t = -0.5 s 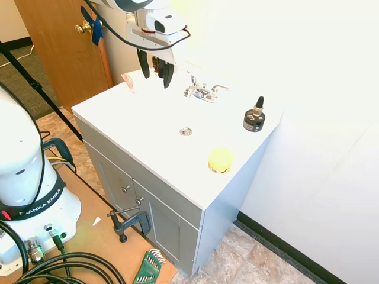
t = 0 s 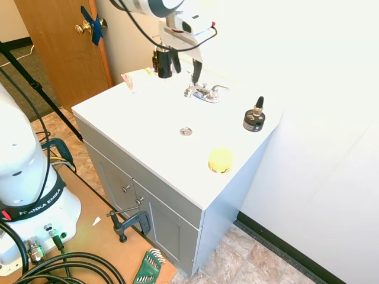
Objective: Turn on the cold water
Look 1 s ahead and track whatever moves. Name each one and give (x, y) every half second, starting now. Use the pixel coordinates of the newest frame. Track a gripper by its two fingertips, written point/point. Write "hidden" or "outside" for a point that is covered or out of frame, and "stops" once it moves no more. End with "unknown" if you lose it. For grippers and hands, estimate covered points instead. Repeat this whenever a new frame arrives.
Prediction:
robot gripper with black fingers: (179, 73)/(195, 83) (213, 78)/(227, 87) (224, 92)/(236, 100)

